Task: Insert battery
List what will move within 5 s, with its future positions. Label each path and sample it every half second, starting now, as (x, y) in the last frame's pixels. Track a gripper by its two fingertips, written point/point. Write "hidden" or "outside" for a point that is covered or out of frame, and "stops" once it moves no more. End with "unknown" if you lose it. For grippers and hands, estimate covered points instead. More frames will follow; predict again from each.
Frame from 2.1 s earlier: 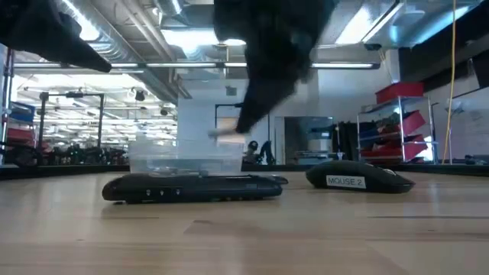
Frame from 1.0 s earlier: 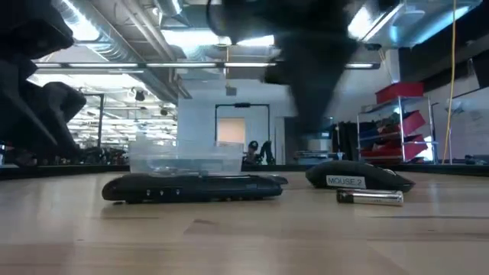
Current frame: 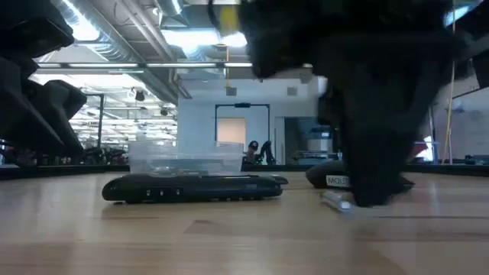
silver and black battery: (337, 202) (275, 202) (237, 202) (240, 202) (242, 202) (234, 196) (223, 188) (220, 158) (233, 156) (233, 177) hidden
left gripper: (63, 153)/(82, 154) (67, 152)/(84, 152) (72, 151)/(89, 150) (72, 151)/(89, 150) (73, 151)/(89, 150) (72, 151)/(89, 150) (71, 151)/(89, 150) (62, 154)/(81, 153) (30, 161)/(49, 162) (25, 163)/(40, 162) (42, 165)/(66, 163)
right gripper: (362, 204)/(378, 204) (272, 155)/(289, 158) (230, 163)/(252, 171) (239, 178)/(257, 187) (247, 193)/(263, 203) (247, 191)/(259, 200) (243, 186)/(254, 193) (240, 158)/(247, 162) (251, 154)/(257, 156) (246, 171)/(252, 173) (213, 159)/(223, 161)

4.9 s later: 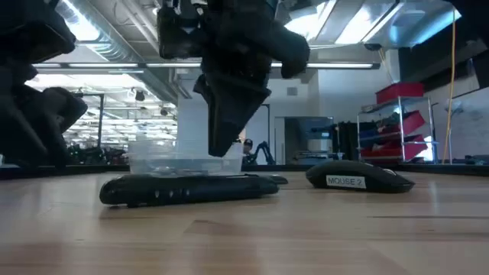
black presenter remote: (188, 190) (188, 190) (190, 191) (192, 191) (194, 192) (182, 194) (165, 197) (154, 199) stops
left gripper: (41, 165)/(66, 163) (43, 165)/(66, 163) (47, 163)/(70, 163) (52, 162)/(74, 162) (55, 160)/(77, 161) (51, 174)/(76, 171) (45, 194)/(73, 184) (64, 196)/(93, 185) (123, 186)/(142, 181) (115, 185)/(132, 181) (105, 185)/(122, 181)
right gripper: (212, 154)/(219, 156) (220, 177)/(238, 180) (216, 178)/(230, 180) (211, 178)/(222, 181) (206, 179)/(214, 182) (184, 174)/(196, 181) (157, 168)/(175, 179) (156, 172)/(180, 179) (160, 176)/(188, 180) (147, 178)/(181, 180) (145, 167)/(172, 168)

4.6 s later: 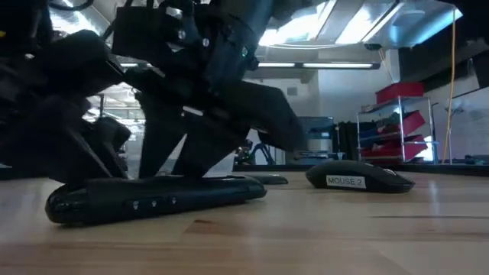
left gripper: (110, 186)/(127, 181) (104, 185)/(121, 181) (98, 185)/(114, 181) (92, 184)/(108, 180) (86, 185)/(100, 181) (89, 185)/(102, 181) (84, 188)/(99, 183) (76, 189)/(92, 183) (65, 190)/(83, 183) (59, 188)/(77, 181) (56, 184)/(73, 178)
right gripper: (144, 179)/(179, 180) (145, 164)/(170, 166) (145, 149)/(161, 152) (144, 142)/(152, 145) (133, 167)/(141, 170) (128, 178)/(138, 180) (90, 176)/(100, 181) (70, 178)/(80, 183) (61, 182)/(71, 187) (72, 181)/(83, 185) (96, 178)/(111, 181)

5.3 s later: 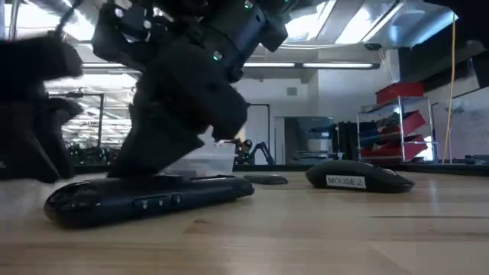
left gripper: (53, 181)/(71, 176) outside outside outside (18, 179)/(33, 174) (46, 184)/(59, 180) outside outside outside (2, 172)/(7, 164) (6, 182)/(15, 174)
right gripper: (110, 176)/(127, 179) (81, 169)/(93, 174) (69, 166)/(79, 172) (70, 162)/(79, 168) (72, 159)/(80, 164) (48, 157)/(57, 163) (3, 153)/(14, 162) (16, 167)/(27, 175) (29, 182)/(41, 188) (40, 189)/(51, 193) (46, 183)/(57, 188)

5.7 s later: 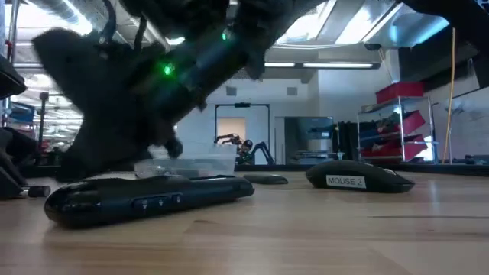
silver and black battery: (26, 192) (26, 192) (23, 167) (20, 136) (34, 116) (73, 115) (112, 114) (144, 123) (163, 147) (182, 171) (187, 175)
black presenter remote: (148, 199) (148, 199) (153, 197) (159, 194) (162, 192) (159, 190) (157, 189) (155, 188) (156, 188) stops
left gripper: (12, 197)/(25, 187) (12, 197)/(25, 187) (12, 172)/(27, 163) (13, 142)/(29, 132) (28, 122)/(45, 114) (65, 120)/(80, 113) (103, 118)/(116, 113) (134, 126)/(146, 123) (155, 150)/(168, 146) (176, 174)/(190, 170) (186, 178)/(199, 175)
right gripper: (55, 176)/(66, 180) (217, 175)/(225, 178) (180, 184)/(188, 189) (92, 196)/(102, 203) (67, 198)/(78, 206) (138, 187)/(148, 194) (209, 176)/(218, 181) (245, 169)/(253, 173) (228, 166)/(237, 171) (211, 164)/(221, 169) (202, 160)/(212, 167)

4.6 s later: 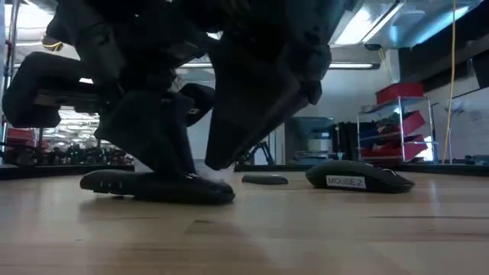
left gripper: (180, 179)/(195, 175) (185, 178)/(200, 174) (182, 177)/(199, 173) (169, 174)/(192, 171) (153, 156)/(175, 158) (154, 166)/(169, 164) (160, 174)/(175, 172) (164, 178)/(180, 174) stops
right gripper: (207, 163)/(218, 169) (202, 160)/(212, 166) (201, 160)/(211, 166) (199, 160)/(209, 166) (199, 159)/(209, 164) (196, 158)/(206, 163) (187, 154)/(198, 159) (184, 152)/(194, 158) (184, 159)/(194, 163) (182, 166)/(191, 170) (183, 175)/(191, 179)

